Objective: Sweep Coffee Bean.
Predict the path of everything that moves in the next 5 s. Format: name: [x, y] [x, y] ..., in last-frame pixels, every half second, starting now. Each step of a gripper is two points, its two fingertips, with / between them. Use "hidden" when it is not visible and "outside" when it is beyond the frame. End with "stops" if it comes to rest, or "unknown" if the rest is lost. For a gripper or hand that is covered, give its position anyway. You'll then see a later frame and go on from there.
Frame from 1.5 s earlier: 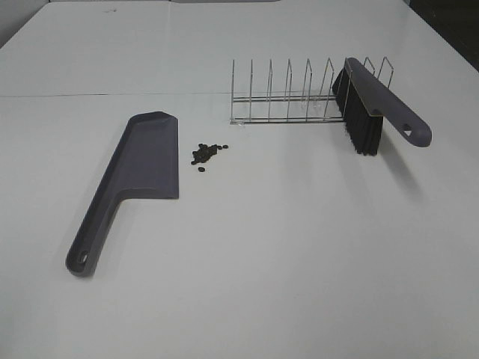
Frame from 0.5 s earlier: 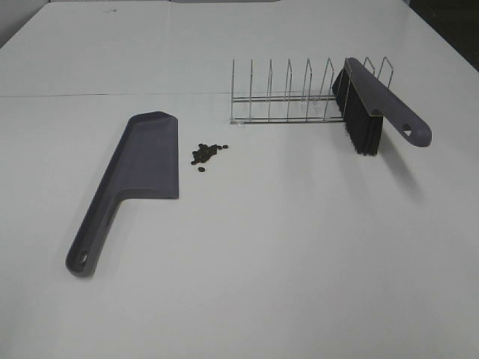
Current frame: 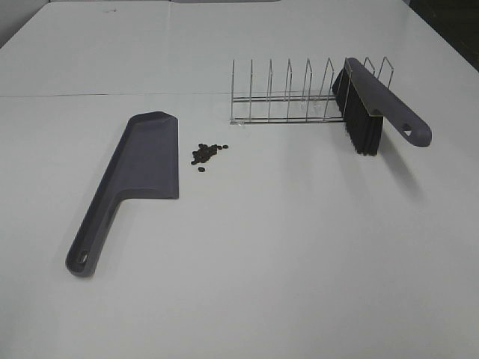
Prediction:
left gripper: outside outside outside outside outside outside outside outside outside [33, 160]/[88, 155] [73, 190]/[124, 191]

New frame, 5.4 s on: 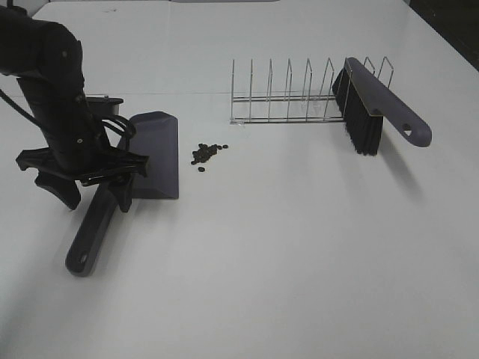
dark gray dustpan: [135, 177] [136, 177] [127, 149] [120, 127] [120, 129] [120, 130] stops
gray brush with black bristles: [373, 108] [373, 108] [373, 108] [373, 108] [373, 108] [373, 108] [373, 108] [373, 108] [373, 108] [377, 109] [399, 60]
left gripper: [73, 209]/[125, 212] [85, 223]/[122, 226] [75, 196]/[107, 199] [66, 174]/[95, 177] stops
right gripper: outside outside outside outside outside outside [355, 43]/[401, 45] [352, 68]/[390, 71] [354, 92]/[380, 91] [358, 101]/[380, 98] [377, 51]/[402, 48]

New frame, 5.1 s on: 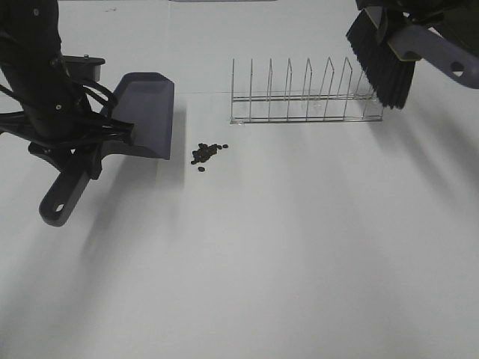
dark gray dustpan: [121, 133] [121, 137] [135, 172] [141, 186] stops
gray brush with black bristles: [402, 52] [405, 50] [372, 103] [325, 151] [243, 169] [196, 162] [221, 74] [382, 33] [370, 89] [312, 125] [252, 151]
dark coffee beans: [206, 153] [206, 153] [206, 153] [206, 153] [204, 154] hidden [153, 174] stops
left gripper: [67, 177]/[96, 179] [67, 179]/[96, 183] [82, 218]/[109, 222] [88, 235]/[115, 239] stops
right gripper: [380, 43]/[405, 40] [384, 42]/[412, 36] [347, 94]/[374, 90] [300, 143]/[323, 138] [217, 168]/[239, 160] [167, 155]/[191, 148] [189, 64]/[215, 58] [346, 17]/[373, 11] [339, 75]/[367, 70] [283, 117]/[308, 112] [219, 147]/[244, 139]

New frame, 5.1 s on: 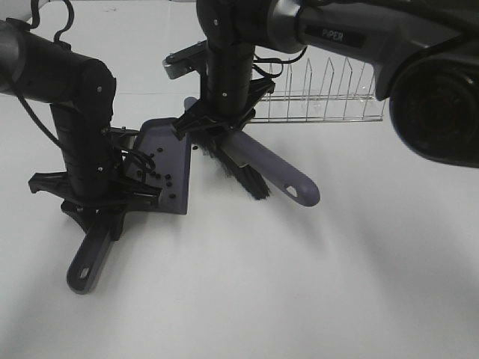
gray brush with black bristles: [244, 155] [212, 139] [245, 112] [300, 91] [390, 81] [408, 104] [401, 112] [394, 114] [391, 116] [387, 118] [381, 121]
right gripper: [211, 150]/[236, 143] [182, 135]/[207, 128] [214, 108]/[239, 101] [270, 86]/[295, 79] [365, 75]/[392, 67] [386, 97]/[412, 90] [379, 104]/[404, 98] [371, 104]/[396, 99] [368, 98]/[393, 96] [366, 93]/[391, 92] [362, 88]/[393, 87]

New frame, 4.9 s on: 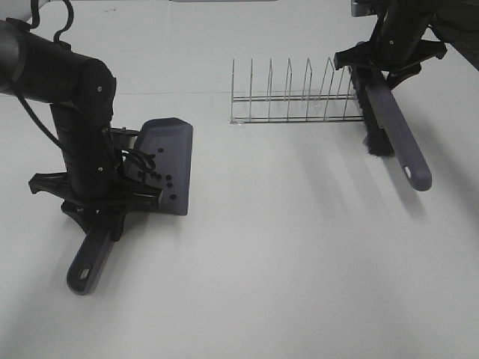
gray brush with black bristles: [385, 120] [370, 126] [367, 127] [367, 121] [367, 113] [368, 105] [376, 95] [381, 87] [379, 71] [371, 90] [372, 111]
right gripper: [364, 88]/[390, 89] [354, 87]/[401, 83] [352, 106]/[390, 105] [354, 107]/[384, 105] [357, 99]/[382, 96] [357, 91]/[381, 88] [363, 81]/[388, 77] [367, 76]/[391, 71] [366, 57]/[390, 53] [362, 75]/[385, 72] [357, 88]/[385, 88]

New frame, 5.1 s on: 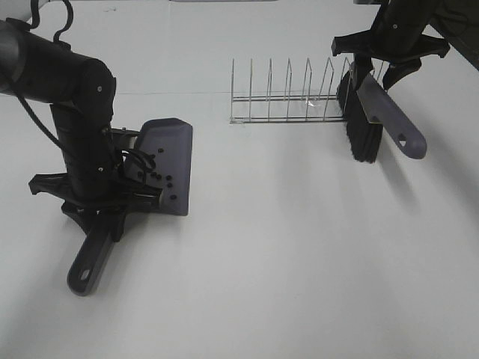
dark gray dustpan: [142, 188] [153, 169] [168, 174] [169, 176] [170, 179] stops
dark coffee beans: [153, 174] [162, 160] [176, 168] [174, 171] [173, 174] stops
left gripper: [89, 236]/[116, 242] [102, 216]/[129, 220] [121, 221]/[147, 224] [104, 185]/[141, 189] [87, 150]/[134, 154] [52, 128]/[103, 132] [0, 161]/[38, 165] outside outside outside outside
right gripper: [356, 91]/[385, 91] [362, 65]/[394, 65] [367, 60]/[400, 59] outside outside outside [442, 52]/[478, 52] outside outside outside outside

